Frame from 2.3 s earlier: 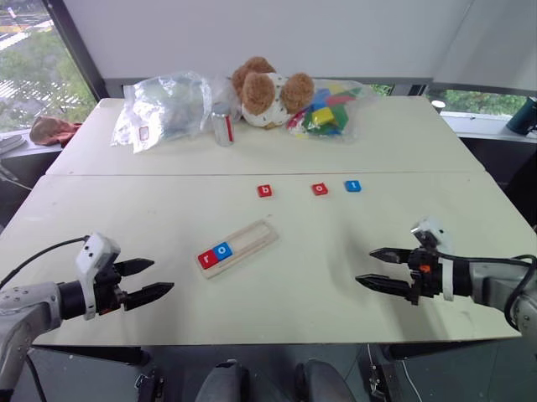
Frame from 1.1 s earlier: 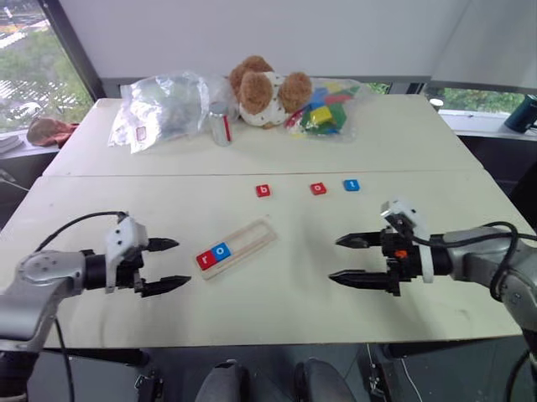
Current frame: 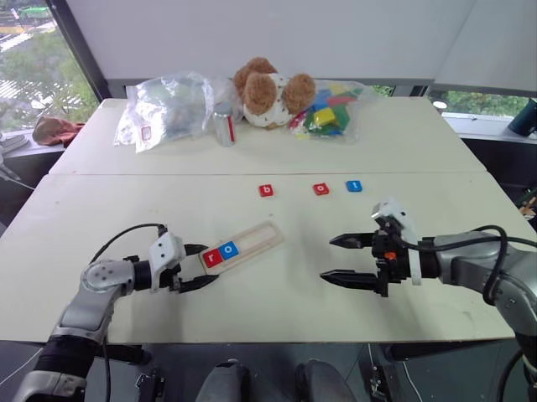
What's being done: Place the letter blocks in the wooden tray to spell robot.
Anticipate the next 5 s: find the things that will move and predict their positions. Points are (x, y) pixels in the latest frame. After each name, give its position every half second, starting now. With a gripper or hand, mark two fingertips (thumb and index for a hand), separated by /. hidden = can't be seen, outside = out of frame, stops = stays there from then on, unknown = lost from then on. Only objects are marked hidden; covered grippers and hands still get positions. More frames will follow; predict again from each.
wooden tray: (241, 250) (268, 246) (273, 249) (263, 250) (259, 250) (258, 250) (262, 249) (265, 247) stops
red letter r block: (212, 258) (238, 245) (243, 246) (233, 248) (229, 249) (228, 249) (231, 247) (235, 245) stops
blue letter o block: (228, 250) (255, 243) (259, 245) (250, 246) (246, 247) (245, 247) (249, 245) (252, 244) stops
red letter b block: (266, 190) (264, 190) (263, 190) (253, 190) (248, 190) (247, 185) (289, 195) (360, 240) (362, 243) stops
red letter o block: (321, 189) (319, 189) (318, 188) hidden hidden (301, 185) (306, 185) (310, 187) stops
blue letter t block: (354, 186) (353, 185) (352, 185) (340, 182) (335, 181) (333, 180) (339, 181) (342, 183) (345, 184) stops
left gripper: (209, 247)/(219, 276) (237, 233)/(237, 264) (241, 234)/(237, 268) (167, 203)/(179, 233) (153, 205)/(170, 232) (147, 207)/(167, 234) (182, 211)/(196, 242) (229, 219)/(235, 255) (227, 227)/(230, 264) (220, 232)/(222, 271) (212, 236)/(215, 275)
right gripper: (329, 242)/(320, 275) (356, 237)/(341, 264) (359, 228)/(340, 254) (276, 181)/(251, 196) (260, 184)/(240, 197) (252, 182)/(238, 190) (295, 192)/(283, 199) (368, 234)/(352, 245) (374, 221)/(355, 242) (368, 223)/(356, 252) (362, 236)/(358, 255)

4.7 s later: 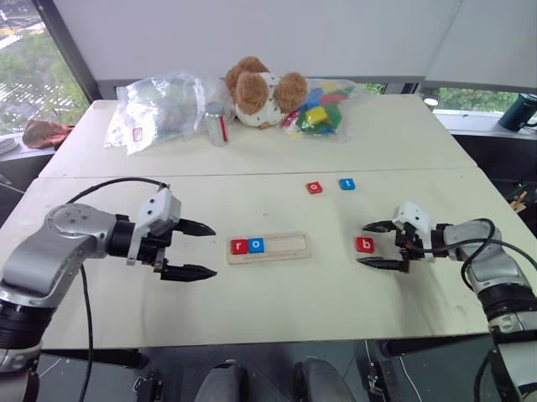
red letter b block: (364, 245) (349, 241) (286, 227) (274, 238) (272, 239) (271, 244) (270, 243) (269, 243) (266, 243) (264, 243) (270, 241)
red letter o block: (314, 188) (314, 187) (313, 186) (311, 186) (312, 186) (312, 186) (311, 186) (310, 185) (307, 185) (304, 183) (351, 219)
left gripper: (216, 234)/(217, 273) (208, 235)/(211, 274) (197, 231)/(201, 270) (197, 237)/(203, 276) (196, 235)/(204, 273) (196, 234)/(204, 271) (193, 216)/(204, 251) (189, 196)/(202, 229) (187, 186)/(201, 219) (188, 194)/(201, 227) (229, 214)/(233, 253)
right gripper: (362, 229)/(356, 260) (347, 233)/(344, 250) (284, 218)/(282, 236) (271, 229)/(271, 247) (268, 230)/(269, 247) (267, 234)/(268, 253) (286, 215)/(278, 233) (309, 191)/(291, 208) (321, 175)/(301, 189) (312, 178)/(297, 186) (357, 215)/(343, 225)

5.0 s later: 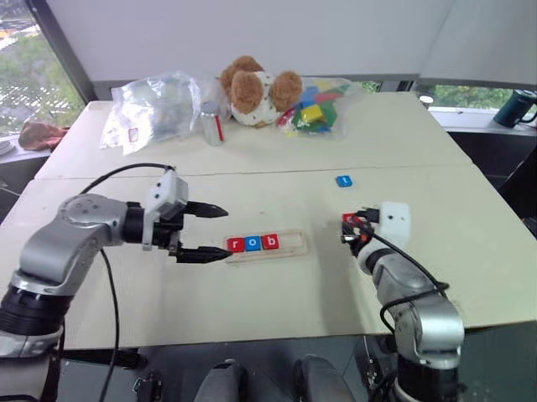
red letter o block: (351, 219) (362, 240) (365, 241) (368, 242) (365, 238) (361, 238) (311, 236) (292, 239) (284, 239) stops
left gripper: (229, 214)/(233, 253) (237, 213)/(237, 251) (224, 220)/(221, 260) (210, 221)/(210, 261) (205, 221)/(207, 261) (203, 221)/(206, 260) (201, 226)/(203, 265) (205, 232)/(210, 271) (205, 228)/(211, 266) (205, 224)/(212, 262) (206, 221)/(213, 258)
right gripper: (357, 215)/(343, 225) (373, 235)/(352, 239) (369, 212)/(350, 233) (368, 218)/(358, 246) (366, 225)/(360, 250) (363, 231)/(360, 246) (313, 228)/(313, 245) (294, 230)/(296, 247) (285, 229)/(287, 246) (282, 224)/(285, 247) (280, 220)/(284, 248)

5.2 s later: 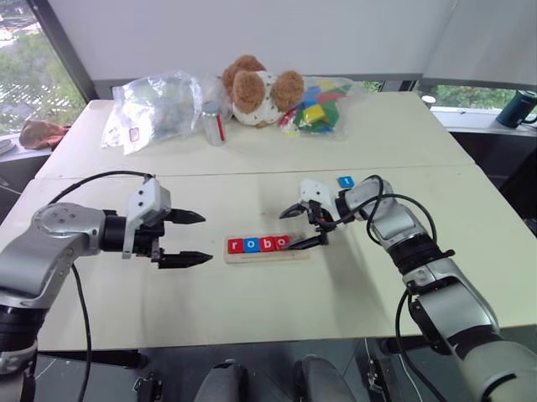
blue letter t block: (346, 182) (346, 182) (347, 182) (344, 181) (338, 179) (346, 193) (363, 224) (368, 243) (368, 243) (368, 241) (340, 241)
left gripper: (206, 219)/(213, 256) (206, 218)/(213, 255) (208, 210)/(216, 248) (209, 194)/(218, 232) (203, 190)/(213, 225) (210, 200)/(217, 237) (231, 212)/(232, 253) (241, 220)/(239, 260) (231, 226)/(228, 267) (219, 230)/(218, 271) (215, 234)/(215, 275)
right gripper: (279, 218)/(284, 248) (277, 218)/(280, 248) (297, 186)/(289, 213) (340, 154)/(318, 167) (349, 174)/(331, 179) (354, 188)/(339, 197) (371, 219)/(353, 225) (382, 218)/(356, 226) (379, 212)/(363, 238) (369, 232)/(363, 250) (338, 233)/(337, 249)

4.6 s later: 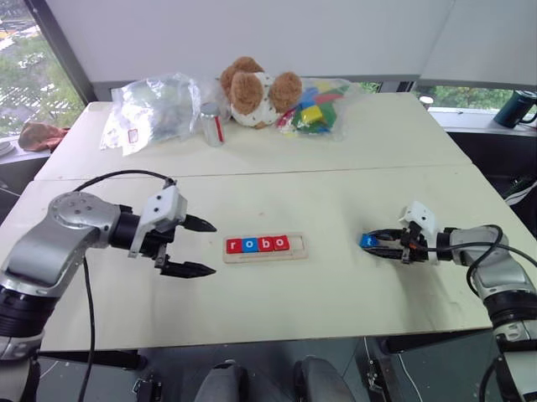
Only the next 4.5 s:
blue letter t block: (368, 241) (333, 241) (305, 242) (297, 240) (296, 242) stops
left gripper: (217, 230)/(216, 271) (214, 235)/(215, 276) (211, 241)/(214, 281) (213, 239)/(216, 278) (214, 235)/(219, 275) (214, 230)/(219, 269) (213, 227)/(219, 266) stops
right gripper: (368, 234)/(362, 249) (331, 233)/(330, 249) (301, 234)/(304, 250) (294, 232)/(297, 249) (292, 233)/(295, 249) (289, 230)/(294, 258) (304, 207)/(300, 238) (311, 210)/(304, 240) stops
human hand: outside outside outside outside (492, 131)/(485, 129) (494, 138)/(489, 133) (491, 136)/(482, 133) (507, 174)/(498, 171) (520, 203)/(511, 199) outside

